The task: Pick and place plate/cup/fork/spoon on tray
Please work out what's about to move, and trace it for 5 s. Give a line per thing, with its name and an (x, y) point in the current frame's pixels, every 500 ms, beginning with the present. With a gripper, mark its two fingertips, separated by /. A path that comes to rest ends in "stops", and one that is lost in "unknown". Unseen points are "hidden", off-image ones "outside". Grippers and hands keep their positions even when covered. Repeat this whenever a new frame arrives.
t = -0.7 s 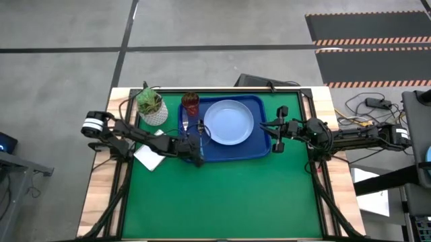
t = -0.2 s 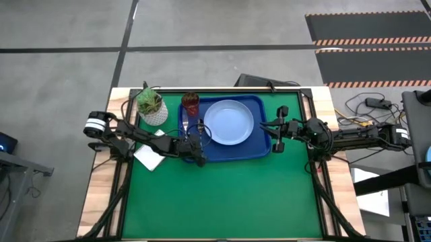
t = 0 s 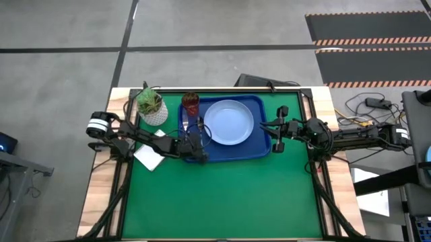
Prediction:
robot's left gripper: (202, 148)/(202, 148) (204, 144)/(204, 144) (201, 149)/(201, 149) (203, 148)/(203, 148) (201, 148)/(201, 148) (204, 148)/(204, 148) (211, 148)/(211, 148) (209, 148)/(209, 148) (208, 148)/(208, 148) (204, 149)/(204, 149) (203, 148)/(203, 148)

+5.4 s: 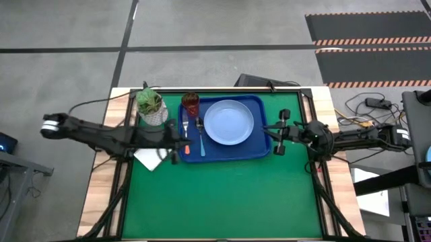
robot's left gripper: (196, 142)/(196, 142) (177, 136)/(177, 136) (172, 136)/(172, 136) (173, 137)/(173, 137) (175, 140)/(175, 140) (177, 143)/(177, 143) (177, 145)/(177, 145) (176, 147)/(176, 147) stops
robot's right gripper: (261, 129)/(262, 127) (263, 129)/(263, 128) (267, 128)/(267, 126) (271, 130)/(271, 128) (286, 130)/(286, 128) (282, 138)/(282, 136) (274, 143)/(274, 142) (273, 146)/(272, 145) stops

